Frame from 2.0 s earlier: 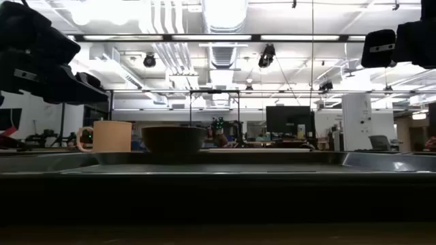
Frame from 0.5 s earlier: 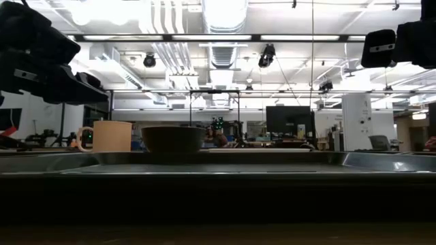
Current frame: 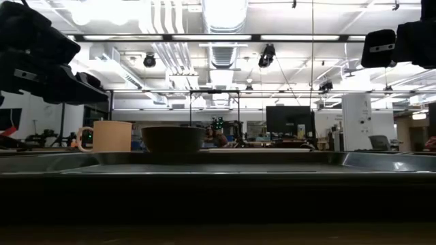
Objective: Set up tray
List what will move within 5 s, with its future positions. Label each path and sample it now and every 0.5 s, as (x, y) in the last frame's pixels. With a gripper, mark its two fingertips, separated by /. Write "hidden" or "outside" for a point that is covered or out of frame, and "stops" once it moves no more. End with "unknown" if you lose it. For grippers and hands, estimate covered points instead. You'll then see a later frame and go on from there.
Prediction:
robot's left gripper: (101, 101)/(101, 101) (101, 101)/(101, 101) (101, 101)/(101, 101) (101, 101)/(101, 101) (101, 101)/(101, 101) (101, 101)/(101, 101) (101, 101)/(101, 101) (101, 101)/(101, 101) (101, 101)/(101, 101) (104, 95)/(104, 95) (114, 58)/(114, 58)

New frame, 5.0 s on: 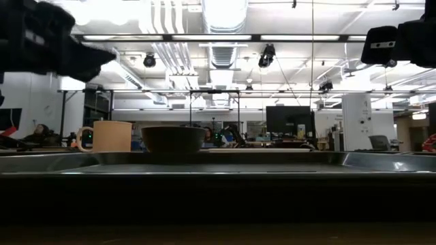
robot's left gripper: (114, 58)/(114, 58) outside outside outside outside (131, 38)/(131, 38) (113, 85)/(113, 85) (113, 99)/(114, 99) (118, 107)/(121, 107) (112, 121)/(116, 122) (110, 127)/(113, 128)

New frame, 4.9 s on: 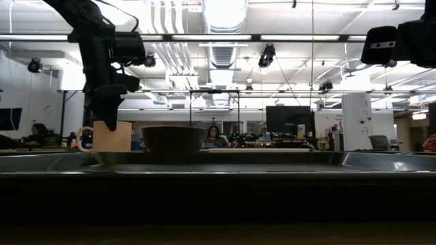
peach mug: (109, 139) (104, 140) (105, 135) (125, 119) (146, 103) (148, 109) (146, 120) (135, 129) (136, 131) stops
robot's left gripper: (110, 127)/(113, 128) (113, 126)/(113, 126) (114, 120)/(114, 120) (136, 66)/(136, 66) (149, 74)/(149, 74) (149, 90)/(149, 90) (147, 94)/(147, 94) (138, 102)/(138, 102) (140, 105)/(140, 105) stops

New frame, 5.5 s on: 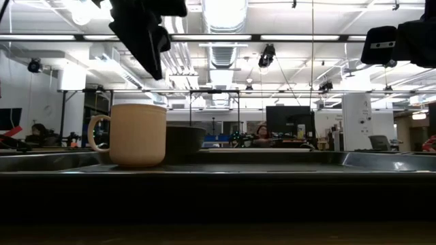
robot's left gripper: (157, 72)/(153, 68) (147, 73)/(145, 74) (128, 66)/(127, 65) (103, 24)/(99, 20) (93, 12)/(85, 7) (99, 44)/(91, 40) (104, 55)/(95, 52) (105, 50)/(96, 47) (104, 53)/(96, 50) stops
robot's right gripper: (404, 28)/(402, 28) (404, 28)/(402, 28) (404, 27)/(402, 27) (404, 17)/(402, 17) outside outside outside outside (327, 9)/(327, 9) (312, 24)/(312, 24) (297, 50)/(296, 49)

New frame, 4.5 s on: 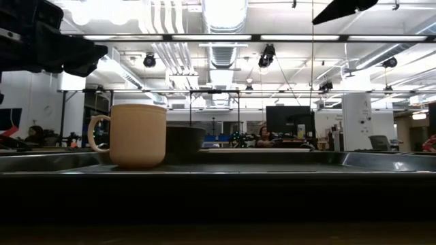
white plate: (260, 154) (260, 154) (260, 154) (260, 154) (260, 154) (260, 154) (260, 154) (261, 154) (266, 151) (275, 140) (284, 121)
robot's right gripper: (312, 24)/(312, 24) (297, 50)/(296, 49) (291, 84)/(289, 83) (288, 103)/(283, 100) (290, 137)/(282, 132) (294, 152)/(286, 146) (292, 155)/(286, 151) (295, 162)/(293, 160) (294, 160)/(294, 160) (295, 141)/(295, 141) (297, 114)/(297, 114)

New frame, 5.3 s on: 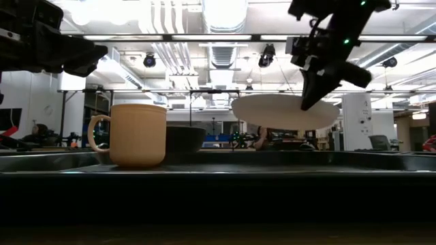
white plate: (285, 112) (277, 107) (268, 101) (256, 97) (238, 82) (195, 109) (173, 82) (165, 83) (159, 79) (153, 105) (144, 145)
robot's right gripper: (304, 108)/(304, 108) (314, 96)/(314, 96) (335, 100)/(335, 100) (362, 103)/(362, 103) (364, 108)/(364, 108) (333, 130)/(333, 129) (322, 123)/(322, 123) (311, 122)/(311, 122) (308, 121)/(307, 120) (304, 121)/(303, 121) (311, 127)/(289, 116)

